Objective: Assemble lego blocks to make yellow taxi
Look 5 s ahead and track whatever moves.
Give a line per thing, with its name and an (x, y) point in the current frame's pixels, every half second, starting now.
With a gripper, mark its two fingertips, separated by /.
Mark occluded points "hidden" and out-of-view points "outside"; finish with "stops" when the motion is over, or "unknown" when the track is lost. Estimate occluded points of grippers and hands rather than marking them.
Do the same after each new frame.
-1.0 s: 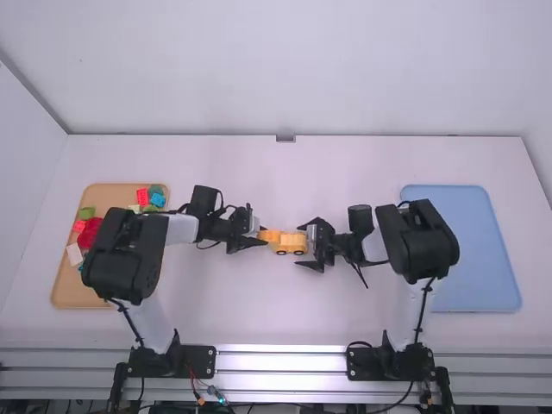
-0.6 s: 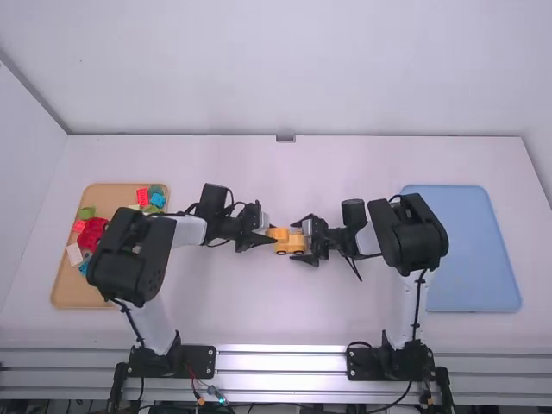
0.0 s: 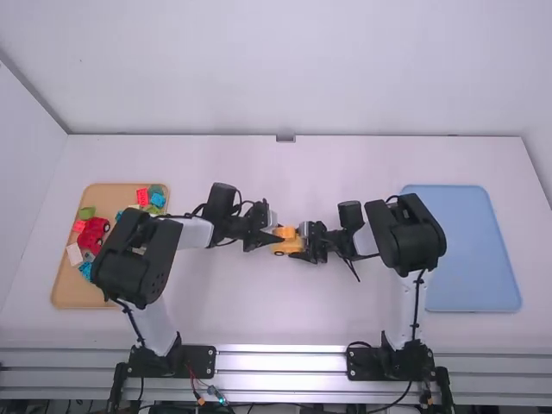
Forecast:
robot's left gripper: (283, 230)/(284, 239) (284, 236)/(284, 245) (285, 236)/(285, 245) (287, 237)/(287, 246) (288, 238)/(288, 247) (288, 238)/(288, 247) stops

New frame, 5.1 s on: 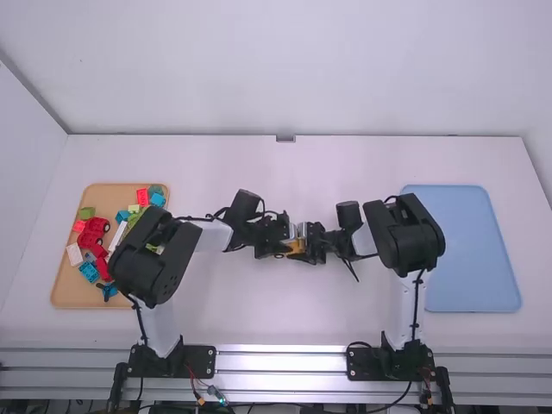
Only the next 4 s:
yellow lego car base with wheels: (287, 245) (287, 246) (322, 223) (423, 209) (454, 240) (452, 246) stops
yellow lego brick: (285, 241) (285, 241) (321, 218) (420, 205) hidden hidden hidden (455, 243) (455, 243)
robot's left gripper: (290, 237)/(291, 250) (264, 218)/(268, 249) (223, 195)/(239, 219) (194, 190)/(223, 196) (198, 188)/(228, 192) (199, 166)/(236, 172) (182, 163)/(220, 167) (165, 201)/(191, 201) (177, 235)/(188, 236)
robot's right gripper: (288, 255)/(288, 235) (288, 255)/(288, 236) (308, 226)/(315, 209) (409, 214)/(430, 211) (438, 232)/(473, 245) (428, 211)/(468, 222) (404, 184)/(447, 187) (388, 215)/(415, 215) (386, 241)/(398, 241)

